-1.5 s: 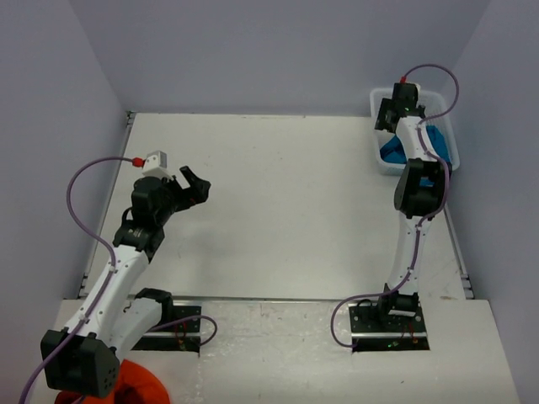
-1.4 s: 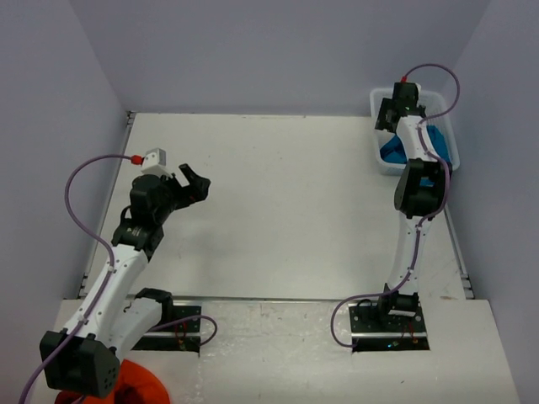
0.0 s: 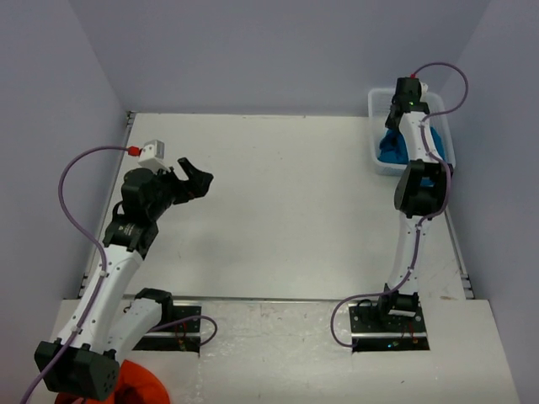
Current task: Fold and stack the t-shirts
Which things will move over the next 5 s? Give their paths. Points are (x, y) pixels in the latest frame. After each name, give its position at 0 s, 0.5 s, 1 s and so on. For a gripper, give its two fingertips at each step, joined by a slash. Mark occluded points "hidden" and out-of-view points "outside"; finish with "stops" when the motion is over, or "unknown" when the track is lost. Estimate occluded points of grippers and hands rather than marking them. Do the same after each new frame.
teal t-shirt: (414, 151) (396, 100) (336, 165) (288, 194) (269, 170) (269, 166) (269, 166) (269, 166) (268, 166) (262, 179) (256, 211)
robot's left gripper: (186, 181)/(211, 175) (201, 196)/(226, 189) (190, 195)/(216, 187) (167, 186)/(193, 176) (180, 192)/(206, 184) (229, 203)/(249, 201) (254, 199)/(271, 199) (256, 198)/(273, 199) (262, 204)/(262, 204) (243, 193)/(243, 193) (237, 210)/(237, 210)
robot's right gripper: (397, 129)/(397, 129) (398, 20)/(398, 20) outside (278, 97)/(278, 97) (276, 86)/(304, 79) (302, 159)/(331, 157) (314, 188)/(337, 188) (316, 188)/(339, 187) (316, 191)/(335, 191) (294, 193)/(312, 192) (260, 214)/(274, 211)

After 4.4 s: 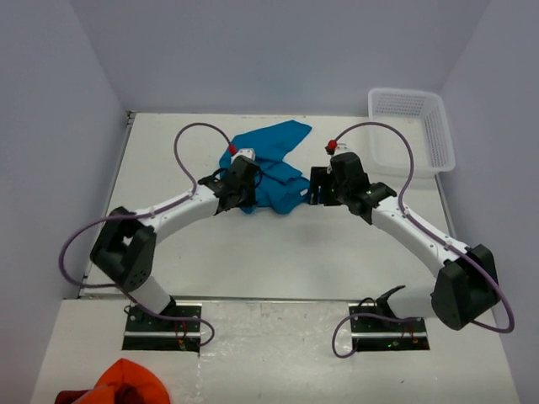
teal t-shirt: (265, 167) (256, 207) (256, 211) (255, 211) (254, 210) (252, 212) (247, 228) (247, 231) (246, 231) (245, 232) (255, 227)
robot's left gripper: (251, 200)/(251, 200) (237, 205)/(237, 205) (239, 212)/(239, 212) (235, 214)/(235, 214) (234, 222)/(234, 222) (232, 226)/(232, 226) (228, 234)/(228, 234) stops
robot's right gripper: (307, 196)/(325, 195) (271, 203)/(286, 201) (258, 232)/(274, 229) (278, 180)/(300, 182) (288, 177)/(309, 180) (290, 169)/(310, 174) (284, 173)/(301, 178) (277, 188)/(292, 191) (278, 185)/(294, 188) (287, 188)/(288, 188) (309, 148)/(309, 148)

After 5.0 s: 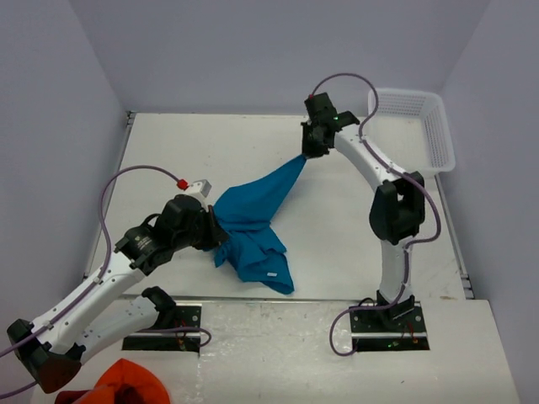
teal t-shirt: (254, 227) (288, 210) (297, 214) (310, 213) (307, 212) (297, 207) (265, 190) (271, 227) (260, 232) (265, 226) (265, 226)
robot's left gripper: (228, 236)/(228, 236) (220, 241)/(220, 241) (227, 261)/(227, 261) (232, 257)/(232, 257) (236, 259)/(236, 259) (226, 227)/(226, 227) (153, 180)/(153, 180) (161, 154)/(161, 154) (210, 153)/(210, 153) (197, 174)/(209, 174) (191, 170)/(221, 166)
robot's right gripper: (306, 156)/(306, 156) (370, 91)/(370, 91) (393, 112)/(393, 112) (407, 117)/(407, 117) (402, 116)/(402, 116) (400, 113)/(400, 113) (427, 129)/(427, 129) (435, 166)/(435, 166) (352, 157)/(352, 157) (330, 170)/(330, 170) (326, 169)/(326, 169)

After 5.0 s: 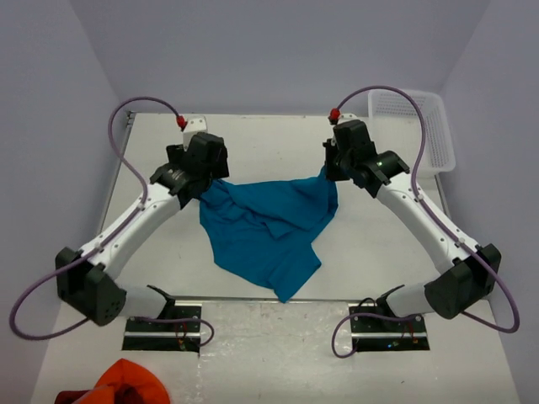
teal t-shirt: (265, 226) (265, 226) (265, 226) (265, 226) (265, 226) (265, 226) (282, 212) (269, 209) (273, 204) (263, 217) (224, 214)
robot's left gripper: (187, 170)/(217, 165) (253, 251)/(263, 255) (281, 288)/(294, 297) (276, 290)/(287, 298) (280, 293)/(289, 299) (285, 295)/(285, 295) (260, 257)/(260, 257) (192, 189)/(192, 189) (146, 149)/(146, 149) (129, 147)/(129, 147) (123, 149)/(123, 149)
robot's right gripper: (326, 170)/(326, 170) (324, 164)/(324, 164) (327, 166)/(327, 166) (330, 168)/(330, 168) (330, 169)/(330, 169) (331, 170)/(331, 170) (355, 121)/(355, 121) (380, 122)/(380, 122) (455, 154)/(455, 154) (397, 151)/(397, 151) (378, 167)/(379, 167)

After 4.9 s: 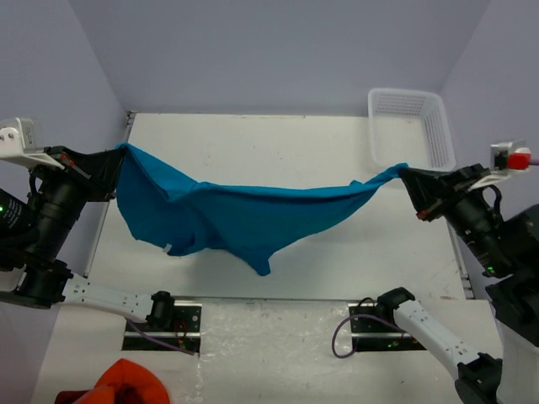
teal t-shirt: (231, 210) (205, 224) (195, 236) (205, 244) (205, 244) (206, 244) (216, 243) (240, 246) (249, 236) (243, 225) (241, 225)
robot's left gripper: (123, 148)/(123, 148) (136, 156)/(136, 156) (143, 157)/(143, 157) (175, 188)/(175, 188) (173, 187)/(173, 187) (171, 187)/(171, 187) (187, 194)/(187, 194) (252, 180)/(252, 180) (243, 131)/(243, 131) (207, 125)/(207, 125) (191, 123)/(191, 123)
robot's right gripper: (400, 164)/(400, 164) (327, 125)/(360, 125) (303, 189)/(324, 185) (263, 224)/(281, 219) (243, 221)/(255, 218) (238, 233)/(251, 230) (244, 227)/(259, 223) (247, 221)/(262, 218) (252, 226)/(267, 222) (265, 217)/(284, 214) (272, 226)/(289, 222)

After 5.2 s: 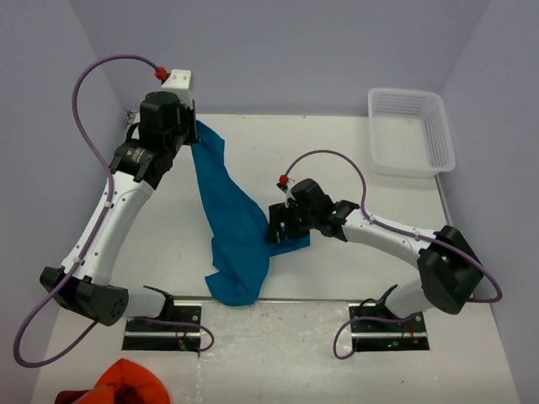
teal t-shirt: (240, 224) (235, 222) (231, 219) (245, 191) (238, 171) (190, 189) (156, 180) (133, 169) (148, 222) (244, 210) (252, 214)
robot's left gripper: (192, 123)/(192, 123) (185, 120)/(185, 120) (185, 120)/(185, 120) (184, 125)/(184, 125) (143, 82)/(143, 82) (91, 48)/(91, 48) (139, 35)/(139, 35) outside (91, 32)/(91, 32) (237, 117)/(237, 117) (217, 100)/(245, 105)
robot's right gripper: (266, 240)/(282, 236) (263, 252)/(278, 247) (263, 260)/(263, 260) (275, 172)/(275, 172) (299, 156)/(299, 156) (238, 229)/(238, 229) (265, 185)/(265, 185) (228, 211)/(228, 211) (268, 149)/(268, 149) (319, 163)/(319, 163) (325, 167)/(325, 167)

